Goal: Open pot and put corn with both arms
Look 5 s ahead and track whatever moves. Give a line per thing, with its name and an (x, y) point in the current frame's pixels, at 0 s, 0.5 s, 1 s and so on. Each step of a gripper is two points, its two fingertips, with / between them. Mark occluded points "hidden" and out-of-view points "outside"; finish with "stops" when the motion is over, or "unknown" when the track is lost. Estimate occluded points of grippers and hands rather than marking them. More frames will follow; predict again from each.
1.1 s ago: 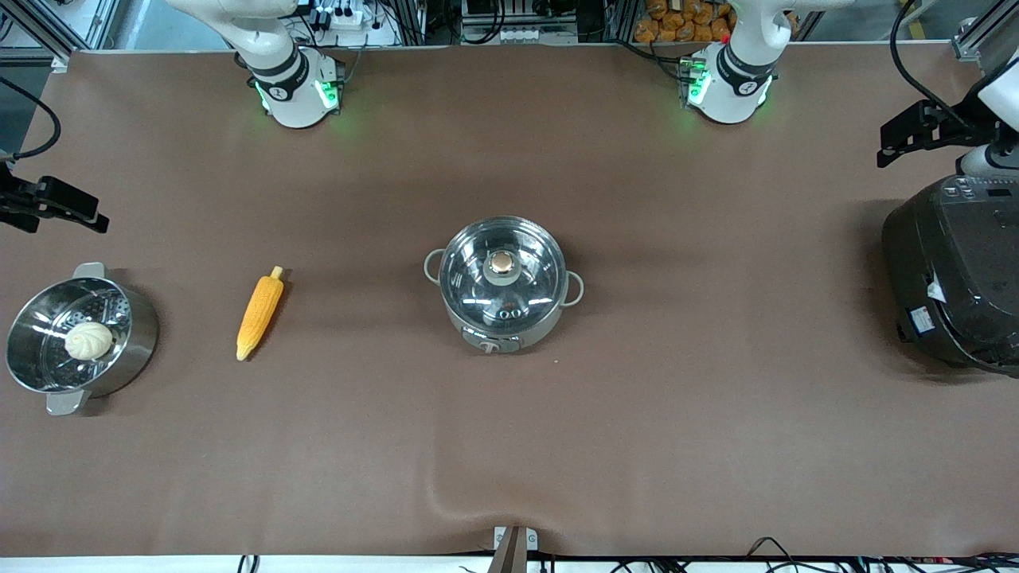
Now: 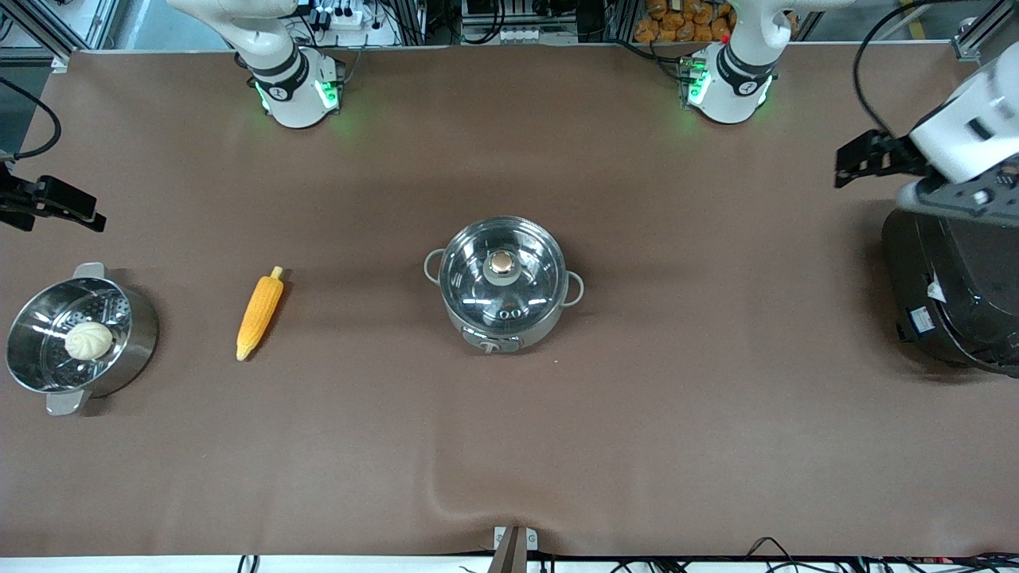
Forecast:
yellow corn cob: (260, 314) (260, 314) (260, 314) (260, 314) (260, 314) (260, 314) (266, 317) (273, 312) (400, 291) (506, 271) (501, 279)
glass pot lid with knob: (502, 274) (502, 274) (502, 274) (502, 274) (502, 274) (502, 274) (502, 275) (629, 322) (728, 350) (684, 347) (684, 348)
robot's left gripper: (841, 183)/(910, 193) (709, 265)/(767, 273) (567, 275)/(619, 274) (493, 254)/(542, 254) (475, 266)/(523, 265) (481, 270)/(513, 267) (486, 270)/(511, 267) (634, 325)/(660, 313) (727, 360)/(748, 347) (682, 353)/(703, 343) (677, 359)/(712, 341)
robot's right gripper: (36, 226)/(102, 226) (39, 225)/(104, 225) (86, 272)/(144, 272) (170, 298)/(216, 301) (221, 304)/(259, 314) (245, 310)/(280, 321) (260, 316)/(277, 321) (256, 316)/(272, 319) (402, 286)/(419, 285) (498, 267)/(515, 264) (479, 281)/(520, 279)

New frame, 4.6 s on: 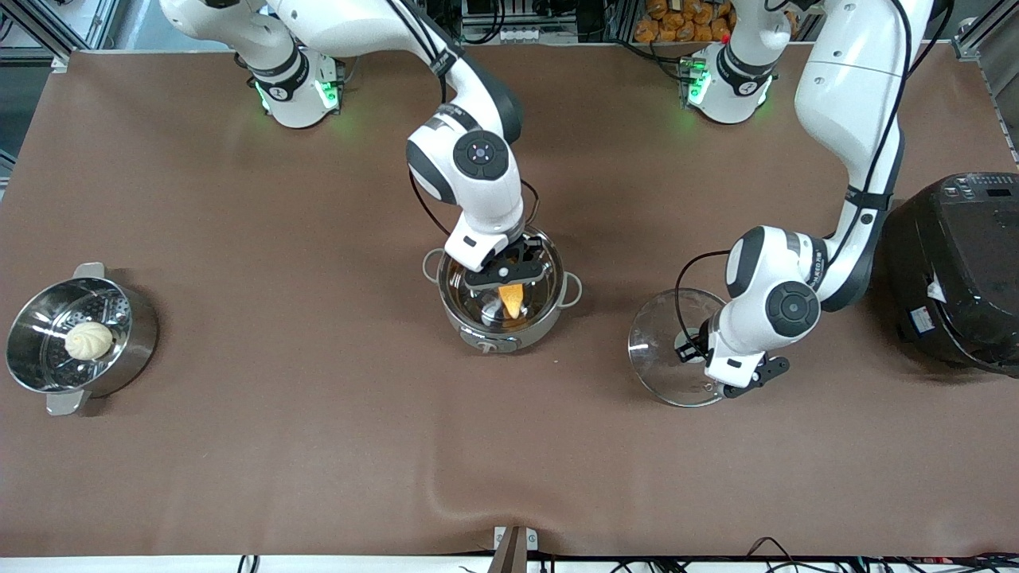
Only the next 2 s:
robot's left gripper: (683, 354)/(703, 343) (681, 360)/(720, 340) (731, 322)/(781, 308) (806, 240)/(870, 238) (826, 200)/(896, 206)
robot's right gripper: (499, 274)/(516, 271) (472, 282)/(519, 280) (318, 312)/(369, 326) (145, 291)/(205, 294) (16, 224)/(83, 225)

